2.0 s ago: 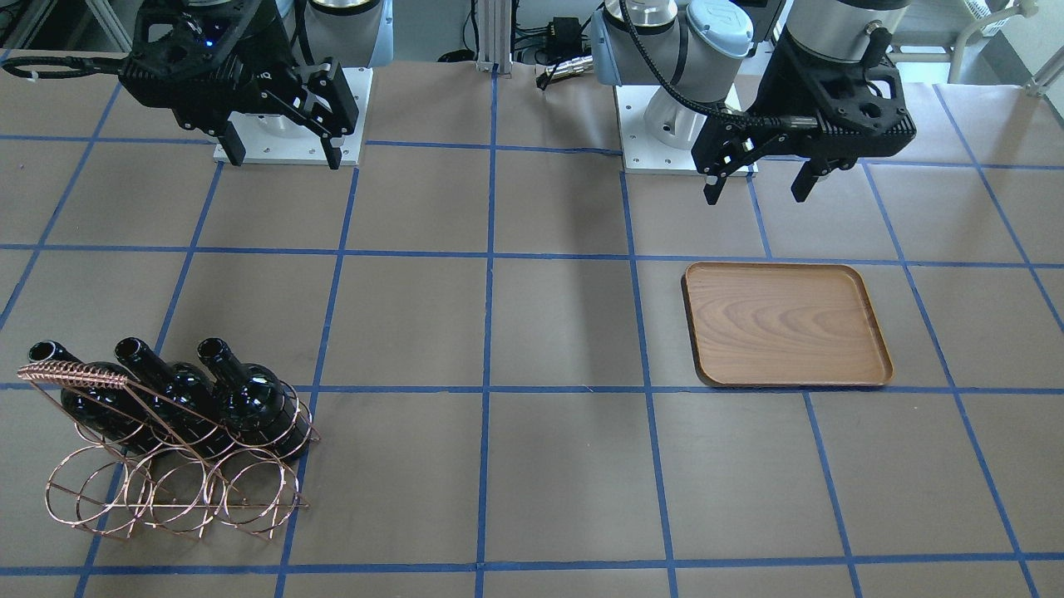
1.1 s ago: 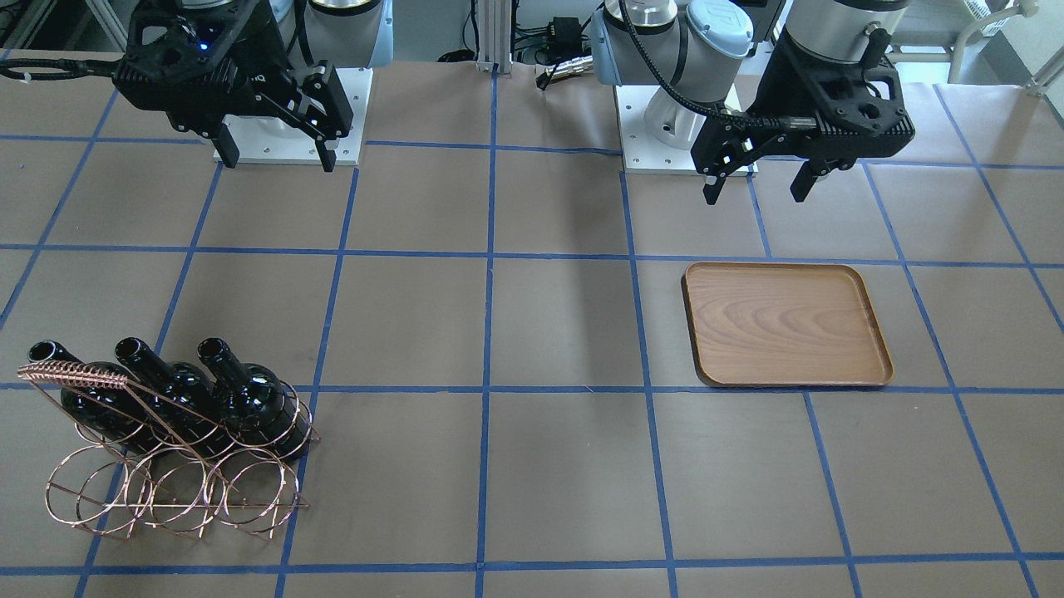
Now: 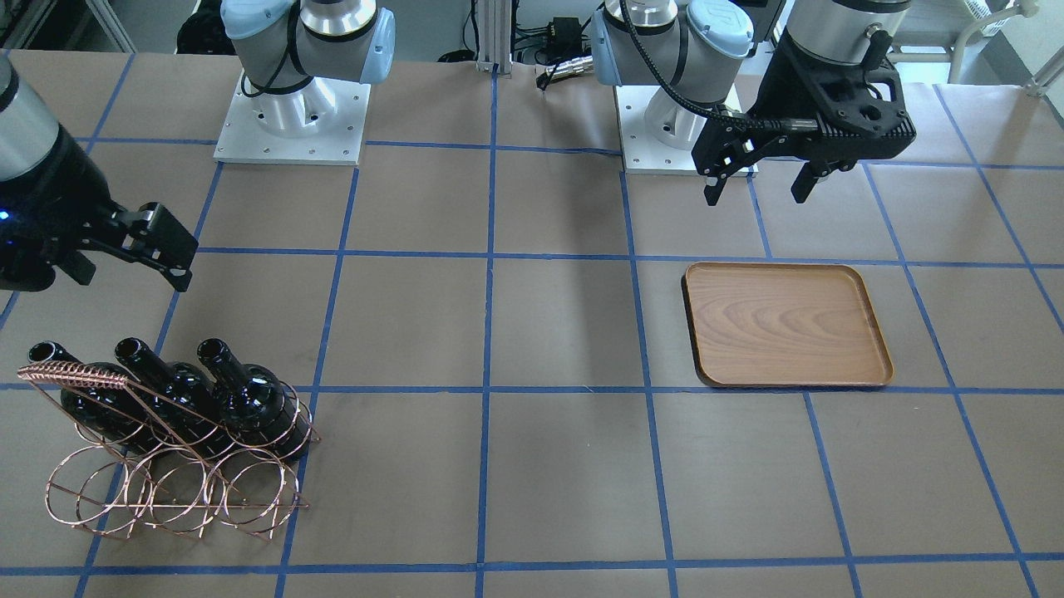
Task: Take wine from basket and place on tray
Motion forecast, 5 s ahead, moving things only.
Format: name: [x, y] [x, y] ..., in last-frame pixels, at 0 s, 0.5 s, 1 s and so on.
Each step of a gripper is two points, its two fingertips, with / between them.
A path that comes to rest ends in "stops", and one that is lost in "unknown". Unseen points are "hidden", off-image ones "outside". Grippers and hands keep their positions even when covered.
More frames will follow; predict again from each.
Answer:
dark wine bottle: [178, 399] [178, 399] [178, 399] [176, 398] [172, 391] [176, 325] [196, 269] [306, 271] [416, 273] [518, 274] [530, 279]
robot's right gripper: [163, 304]/[71, 299] [169, 344]/[83, 341] [173, 363]/[96, 360] [154, 368]/[117, 368] [129, 360]/[97, 359] [95, 297]/[59, 295] [163, 195]/[127, 192] [277, 161]/[248, 157] [420, 199]/[394, 193] [526, 231]/[502, 225] [544, 236]/[511, 229]

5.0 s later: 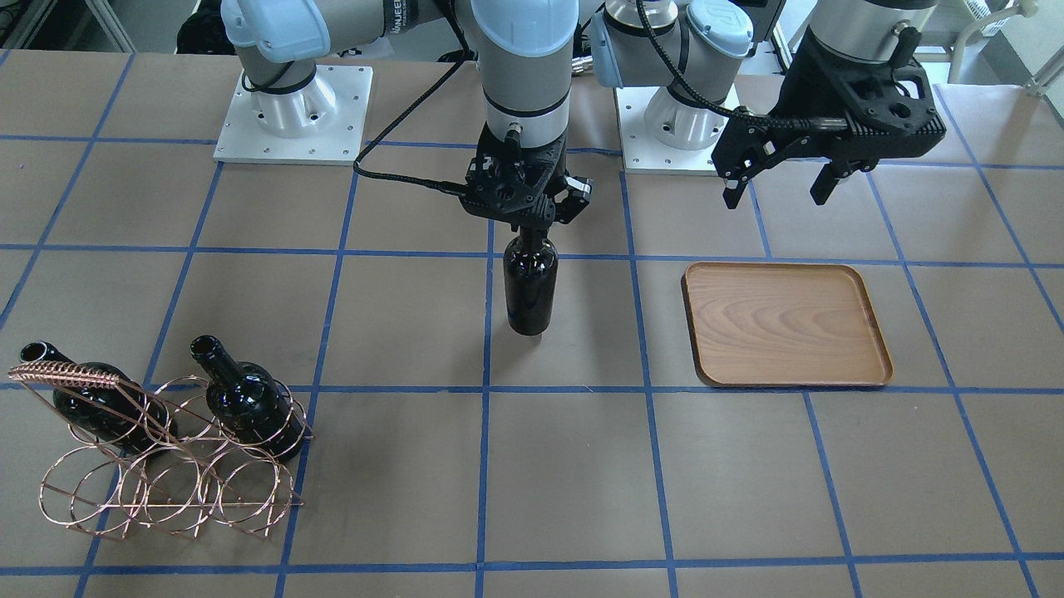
dark wine bottle: [530, 279] [532, 281] [534, 283] [535, 286] [535, 286] [535, 286] [535, 286] [535, 286] [533, 283] [547, 281] [570, 279]
robot's left gripper: [811, 200]/[731, 204] [812, 197]/[732, 201] [772, 198]/[692, 198] [687, 192]/[607, 182] [623, 219]/[547, 206] [579, 247]/[509, 231] [567, 263]/[506, 248] [566, 261]/[511, 248] [549, 258]/[526, 252] [552, 250]/[529, 245] [594, 241]/[569, 235]
robot's right gripper: [545, 237]/[510, 229] [526, 243]/[452, 235] [399, 221]/[312, 223] [326, 195]/[235, 202] [322, 184]/[230, 190] [309, 181]/[216, 185] stops

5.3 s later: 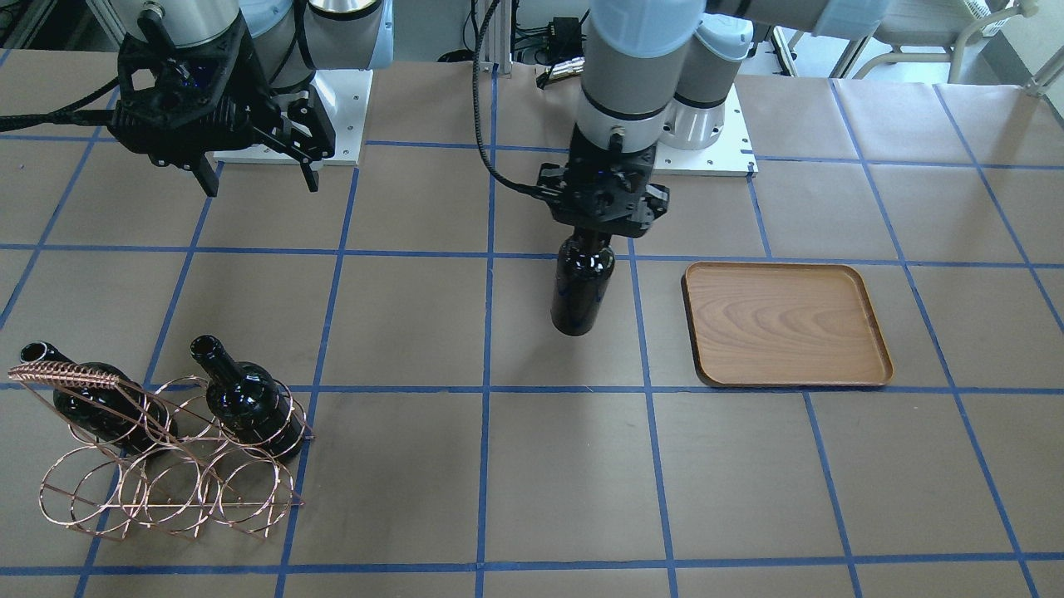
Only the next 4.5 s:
dark wine bottle: [583, 277] [691, 283] [798, 288] [820, 290] [816, 291] stops
robot's left gripper: [672, 249]/[645, 245] [813, 256]/[786, 252] [864, 252]/[839, 248] [873, 261]/[849, 257] [863, 265]/[840, 261] [866, 266]/[838, 261] [901, 246]/[832, 239] [930, 192]/[853, 194] [871, 182]/[795, 185] [797, 186]/[719, 184]

